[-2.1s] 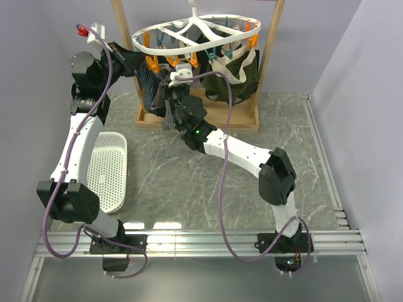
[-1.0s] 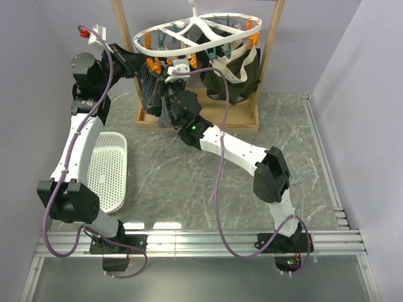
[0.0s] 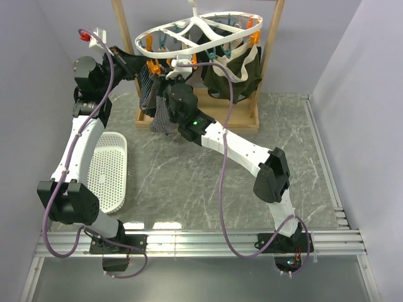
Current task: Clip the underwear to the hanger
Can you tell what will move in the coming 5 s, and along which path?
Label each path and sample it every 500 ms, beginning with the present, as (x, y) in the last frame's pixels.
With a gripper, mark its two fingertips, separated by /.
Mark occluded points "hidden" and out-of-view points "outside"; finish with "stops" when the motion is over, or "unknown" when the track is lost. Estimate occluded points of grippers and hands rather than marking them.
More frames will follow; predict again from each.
grey striped underwear: (164, 103) (164, 105) (164, 105) (165, 107) (168, 106) (170, 103) (169, 102) (164, 104) (144, 97) (153, 99) (153, 99)
robot's left gripper: (148, 57)/(148, 57) (148, 58)/(148, 58) (147, 57)/(147, 57) (148, 59)/(148, 59) (149, 60)/(149, 60) (146, 63)/(151, 61) (131, 60)/(140, 57) (124, 71)/(134, 67) (124, 85)/(136, 81) (128, 96)/(139, 96) (152, 101)/(166, 105)
robot's right gripper: (162, 70)/(162, 70) (161, 69)/(161, 69) (160, 70)/(160, 70) (160, 70)/(160, 70) (167, 67)/(167, 67) (165, 67)/(165, 67) (164, 70)/(164, 70) (160, 80)/(166, 81) (162, 106)/(177, 101) (202, 110)/(219, 103) (214, 126)/(230, 120)

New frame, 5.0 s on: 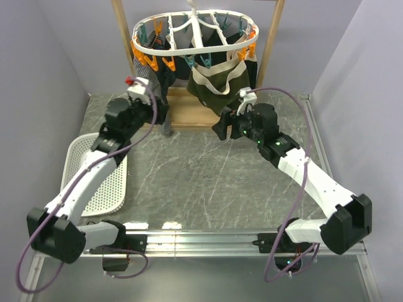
grey striped underwear: (153, 99) (153, 99) (153, 99) (146, 96) (145, 102) (152, 107) (151, 106) stops
robot's left gripper: (154, 101)/(168, 105) (149, 94)/(164, 93) (147, 93)/(155, 91) (143, 86)/(143, 86) (142, 98)/(142, 98) (149, 102)/(149, 102) (150, 102)/(150, 102) (150, 102)/(150, 102) (145, 102)/(146, 102) (126, 106)/(138, 107) (146, 115)/(158, 115)
robot's right gripper: (213, 127)/(229, 121) (207, 125)/(221, 122) (201, 125)/(215, 122) (188, 126)/(199, 122) (172, 125)/(181, 119) (164, 124)/(172, 122) (165, 124)/(172, 131) (166, 124)/(167, 125) (173, 121)/(173, 121) (161, 137)/(161, 137) (162, 133)/(162, 133)

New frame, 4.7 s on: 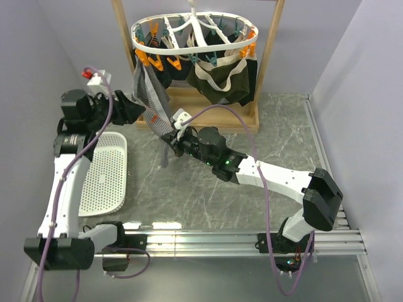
grey striped underwear: (153, 106) (153, 105) (151, 106) (146, 110) (152, 112) (153, 109) (153, 110) (154, 112) (154, 109) (156, 99) (156, 98)
robot's left gripper: (134, 107)/(144, 108) (144, 113)/(158, 115) (147, 115)/(149, 115) (142, 115)/(142, 115) (149, 116)/(149, 116) (149, 117)/(149, 117) (150, 116)/(150, 116) (152, 117)/(152, 117) (146, 118)/(146, 118) (147, 118)/(151, 116) (145, 114)/(154, 112)
robot's right gripper: (162, 136)/(162, 136) (159, 137)/(159, 137) (155, 138)/(155, 138) (161, 139)/(166, 128) (159, 115)/(163, 110) (149, 118)/(153, 115) (152, 111)/(158, 108) (152, 112)/(153, 112) (165, 106)/(165, 106) (174, 93)/(174, 93) (174, 91)/(177, 90)

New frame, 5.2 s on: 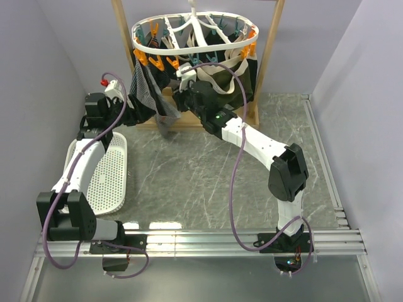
white oval clip hanger: (195, 35) (195, 35) (195, 35) (195, 35) (195, 35) (195, 35) (195, 35) (196, 35) (198, 35) (199, 35) (203, 34)
robot's left gripper: (145, 113)/(155, 112) (142, 104)/(152, 108) (150, 95)/(160, 103) (150, 73)/(160, 77) (164, 73)/(174, 80) (174, 71)/(184, 78) (179, 61)/(184, 65) (181, 64)/(183, 65) stops
robot's right gripper: (173, 96)/(179, 93) (178, 104)/(186, 99) (184, 110)/(191, 105) (190, 102)/(195, 98) (192, 75)/(198, 71) (191, 74)/(201, 70) (188, 71)/(200, 66) (179, 67)/(191, 61) (173, 64)/(188, 58) (171, 63)/(186, 57) (173, 60)/(178, 58)

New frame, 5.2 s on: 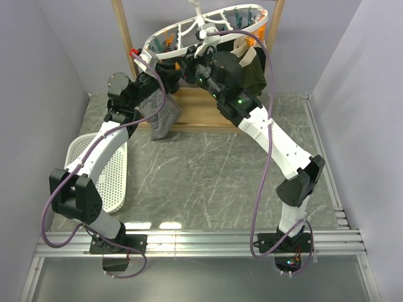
grey striped underwear: (160, 105) (158, 104) (157, 105) (156, 104) (154, 102) (153, 100) (153, 101) (153, 102) (154, 104) (156, 110) (154, 111)
white oval clip hanger: (205, 33) (203, 34) (201, 35) (199, 35) stops
robot's left gripper: (182, 66)/(186, 69) (182, 66)/(184, 68) (183, 66)/(184, 68) (179, 70)/(185, 75) (175, 105)/(179, 118) (173, 115)/(176, 131) (175, 94)/(179, 114) (177, 88)/(180, 106) (173, 107)/(174, 109) (168, 119)/(168, 119) (161, 116)/(161, 116)

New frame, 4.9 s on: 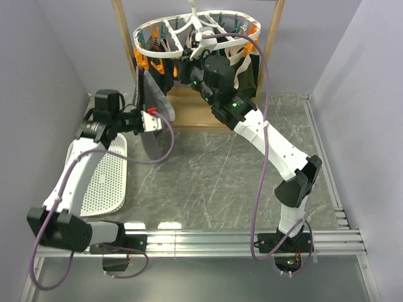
grey striped underwear: (153, 111) (157, 110) (156, 108) stops
robot's left gripper: (160, 119)/(160, 119) (160, 100)/(160, 100) (161, 92)/(161, 92) (164, 83)/(164, 83) (165, 81)/(165, 81) (166, 82)/(166, 82) (165, 81)/(165, 81) (164, 78)/(164, 78) (162, 74)/(162, 74) stops
robot's right gripper: (175, 60)/(177, 59) (173, 62)/(176, 61) (173, 66)/(175, 65) (170, 67)/(172, 67) (170, 69)/(172, 68) stops

